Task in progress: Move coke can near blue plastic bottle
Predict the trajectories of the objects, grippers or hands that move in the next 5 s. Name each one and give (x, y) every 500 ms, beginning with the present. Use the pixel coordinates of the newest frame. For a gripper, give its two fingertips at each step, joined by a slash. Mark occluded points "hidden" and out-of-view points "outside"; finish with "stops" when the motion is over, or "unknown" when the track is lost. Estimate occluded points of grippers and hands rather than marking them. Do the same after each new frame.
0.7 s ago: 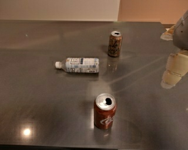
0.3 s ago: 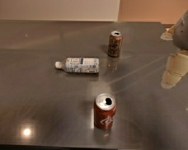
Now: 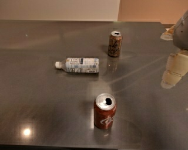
red coke can: (105, 111) (105, 111) (105, 111) (105, 111) (105, 111) (105, 111) (105, 111) (104, 109) (105, 101) (106, 88) (107, 70)
robot gripper: (161, 37)/(164, 87) (159, 40)/(165, 90) (148, 49)/(157, 101) (131, 61)/(145, 116) (118, 69)/(133, 127) (107, 74)/(124, 134) (100, 77)/(117, 138) (98, 89)/(107, 123) (100, 85)/(105, 111) (102, 72)/(106, 97) (103, 54)/(107, 76)

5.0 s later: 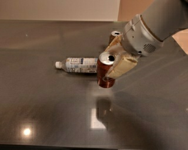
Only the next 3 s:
red coke can: (107, 70) (105, 67) (105, 67) (105, 68) (105, 69) (105, 68) (105, 67)
robot gripper: (103, 54)/(107, 76) (103, 52)/(105, 71) (103, 53)/(104, 70) stops

